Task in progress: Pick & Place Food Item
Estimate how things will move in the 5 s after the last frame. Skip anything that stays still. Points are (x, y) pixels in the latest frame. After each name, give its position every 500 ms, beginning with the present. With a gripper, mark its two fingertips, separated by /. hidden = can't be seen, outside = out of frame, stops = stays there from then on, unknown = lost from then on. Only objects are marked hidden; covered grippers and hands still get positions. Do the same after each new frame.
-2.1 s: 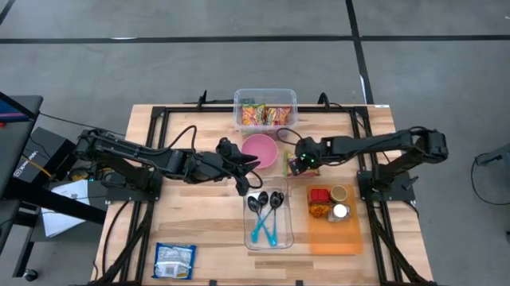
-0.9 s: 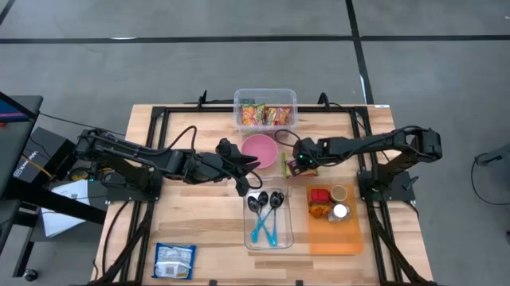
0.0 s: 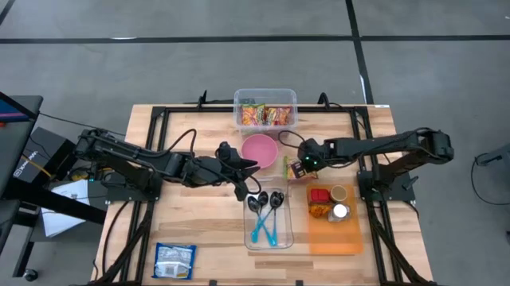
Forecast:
green and pink snack packet: (301, 168) (299, 154) (289, 129) (283, 110) (283, 103) (280, 109) (280, 112) (277, 112) stops
robot's left gripper: (258, 163)/(260, 167) (258, 163)/(260, 167) (258, 163)/(260, 167) (257, 163)/(259, 167) (247, 165)/(249, 169) (227, 148)/(229, 152) (220, 150)/(222, 154) (221, 150)/(223, 154) (221, 150)/(223, 154) (204, 203)/(204, 209) (194, 246)/(190, 256)
robot's right gripper: (302, 166)/(302, 166) (304, 153)/(304, 153) (295, 128)/(295, 128) (290, 104)/(290, 104) (290, 100)/(290, 100) (284, 109)/(284, 109) (284, 107)/(284, 107) (281, 103)/(281, 103) (284, 96)/(285, 101) (276, 94)/(280, 94) (282, 114)/(286, 111)

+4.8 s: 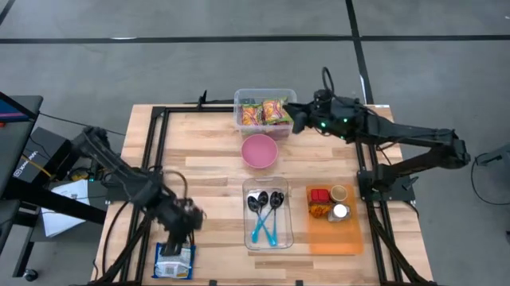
blue snack packet: (175, 261) (174, 261) (173, 261) (173, 261) (173, 261) (174, 261) (182, 258) (201, 230) (215, 190) (219, 184) (219, 184)
robot's left gripper: (189, 235)/(186, 243) (193, 246)/(190, 255) (189, 246)/(186, 254) (194, 242)/(192, 249) (189, 246)/(188, 253) (191, 249)/(189, 256) (196, 249)/(196, 249) (211, 220)/(211, 221) (213, 166)/(213, 166) (216, 178)/(216, 178) (217, 170)/(217, 170)
robot's right gripper: (283, 106)/(287, 104) (282, 120)/(285, 117) (290, 121)/(293, 119) (290, 122)/(293, 119) (290, 123)/(294, 120) (291, 124)/(294, 121) (291, 126)/(295, 123) (291, 126)/(295, 123) (292, 125)/(296, 122) (293, 124)/(297, 121) (295, 119)/(299, 116)

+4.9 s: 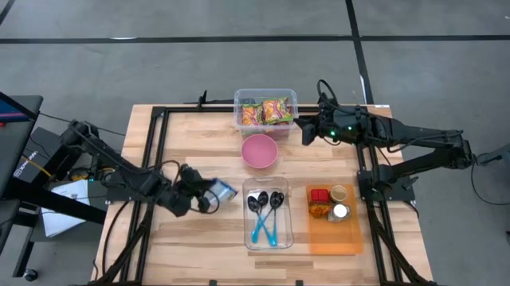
blue snack packet: (220, 192) (215, 153) (215, 155) (216, 171) (216, 171) (215, 172) (209, 176) (204, 181) (199, 184) stops
robot's left gripper: (216, 181)/(216, 181) (209, 137)/(209, 137) (214, 148)/(214, 148) (219, 190)/(220, 191) (220, 200)/(222, 203) (217, 164)/(222, 163) (219, 178)/(227, 177) (189, 192)/(197, 195) (191, 181)/(198, 181) (196, 187)/(202, 187) (198, 185)/(198, 185)
robot's right gripper: (294, 120)/(298, 117) (295, 123)/(299, 120) (294, 127)/(299, 125) (294, 127)/(299, 125) (294, 127)/(298, 125) (295, 127)/(299, 125) (296, 130)/(300, 128) (294, 137)/(298, 134) stops

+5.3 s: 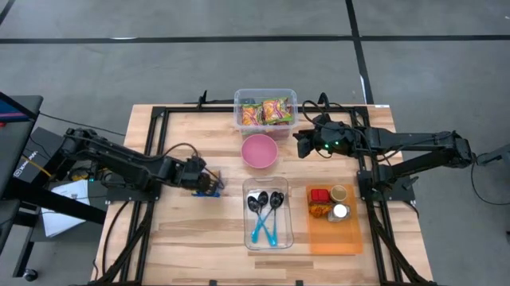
blue snack packet: (206, 183) (224, 147) (243, 121) (253, 107) (253, 111) stops
robot's left gripper: (207, 181)/(207, 181) (224, 144)/(224, 144) (240, 110)/(240, 110) (255, 100)/(255, 100) (255, 108)/(255, 108) (253, 108)/(255, 109) (242, 96)/(249, 101) (219, 122)/(223, 128) (211, 156)/(211, 157) (202, 161)/(202, 161) (202, 165)/(202, 165)
robot's right gripper: (294, 135)/(298, 132) (294, 133)/(299, 131) (294, 134)/(298, 132) (294, 138)/(298, 136) (294, 139)/(298, 136) (294, 139)/(299, 137) (305, 135)/(309, 132) (332, 133)/(335, 130) (332, 140)/(336, 136) (332, 146)/(335, 143) (332, 150)/(334, 148)

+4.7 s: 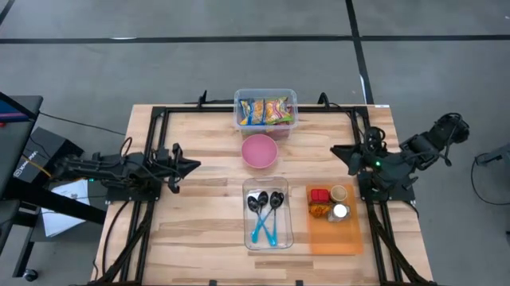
robot's right gripper: (331, 149)/(334, 147) (331, 151)/(334, 149) (317, 157)/(321, 154) (280, 171)/(280, 165) (299, 172)/(297, 165) (315, 173)/(314, 167) (323, 176)/(322, 170) stops

